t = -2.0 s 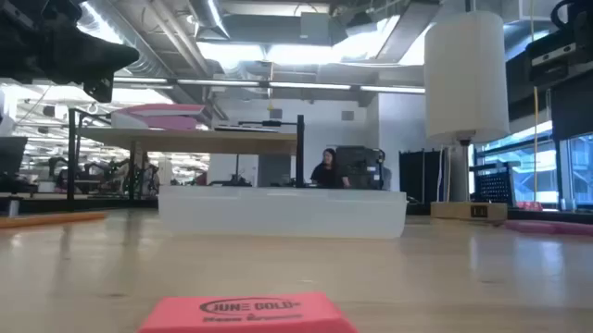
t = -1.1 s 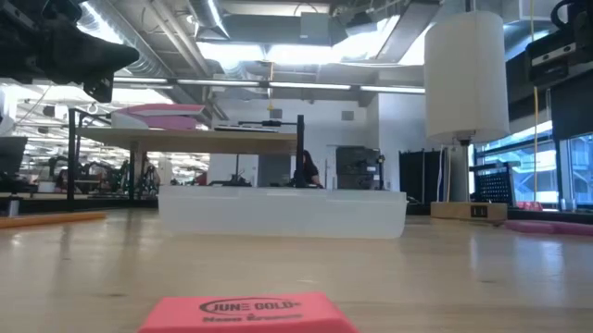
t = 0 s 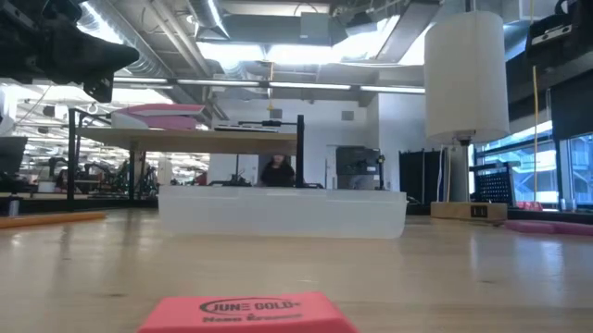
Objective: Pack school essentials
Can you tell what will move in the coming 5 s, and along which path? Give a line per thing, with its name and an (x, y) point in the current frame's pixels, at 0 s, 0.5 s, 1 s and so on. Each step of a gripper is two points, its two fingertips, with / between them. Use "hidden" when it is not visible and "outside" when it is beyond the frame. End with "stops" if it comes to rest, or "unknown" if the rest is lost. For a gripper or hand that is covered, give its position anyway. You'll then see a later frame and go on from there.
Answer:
robot's left gripper: (137, 56)/(137, 56) (123, 3)/(123, 3) outside outside outside (122, 38)/(122, 38) (96, 59)/(96, 59) (95, 59)/(95, 59) (98, 61)/(98, 61) (89, 67)/(96, 61) (94, 79)/(112, 67)
robot's right gripper: outside outside (532, 1)/(527, 5) outside outside outside (541, 8)/(540, 14) (505, 37)/(506, 42) stops

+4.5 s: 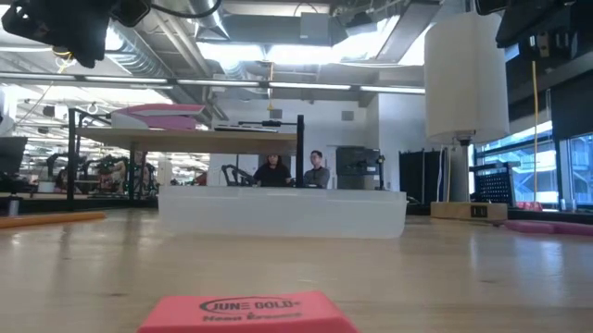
robot's left gripper: (89, 67)/(96, 61) (94, 79)/(112, 67) (57, 108)/(75, 106) (46, 150)/(66, 147) (38, 183)/(57, 182) (42, 197)/(60, 197) (52, 196)/(70, 196) (48, 197)/(67, 197) (50, 197)/(70, 196) (45, 210)/(65, 211) (41, 216)/(61, 218)

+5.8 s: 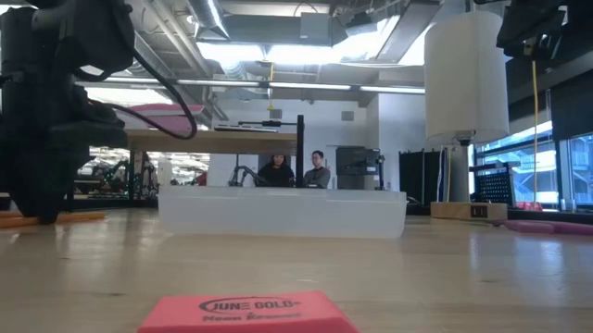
orange pencil: (39, 220) (48, 219) (57, 211) (74, 180) (110, 134) (200, 113) (252, 143) (267, 173) (271, 179) (271, 179) hidden
translucent plastic box: (282, 212) (282, 212) (282, 212) (282, 212) (282, 212) (282, 212) (281, 212) (267, 212) (248, 212) stops
robot's left gripper: (36, 224)/(46, 225) (40, 225)/(41, 225) (41, 216)/(43, 216) (63, 185)/(64, 184) (112, 134)/(113, 133) (197, 116)/(197, 115) (264, 146)/(264, 146) (257, 177)/(257, 176) (254, 187)/(254, 186) (254, 187)/(254, 186) (255, 166)/(257, 162)

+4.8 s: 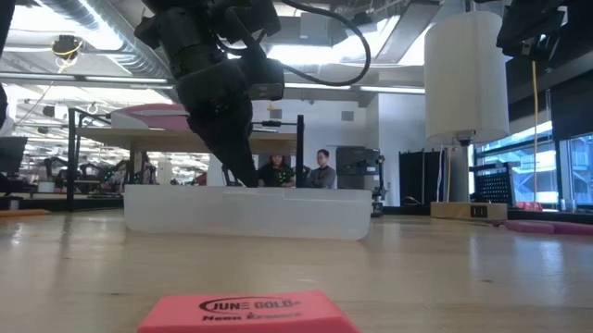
robot's left gripper: (254, 186)/(254, 184) (211, 144)/(216, 140) (116, 142)/(126, 143) (91, 163)/(101, 165) (75, 166)/(85, 170) (55, 175)/(63, 181) (29, 186)/(37, 193) (29, 194)/(36, 201) (36, 197)/(42, 204) (25, 174)/(32, 180) outside

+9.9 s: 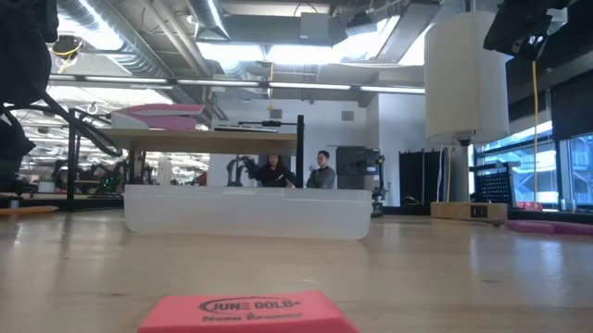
orange pencil: (19, 211) (24, 216) (35, 209) (51, 196) (112, 170) (172, 144) (224, 128) (242, 152) (247, 169) (247, 179) (248, 187)
robot's left gripper: outside outside outside outside outside (52, 135)/(51, 135) (167, 143)/(167, 143) (177, 173)/(177, 173) (173, 195)/(172, 195) stops

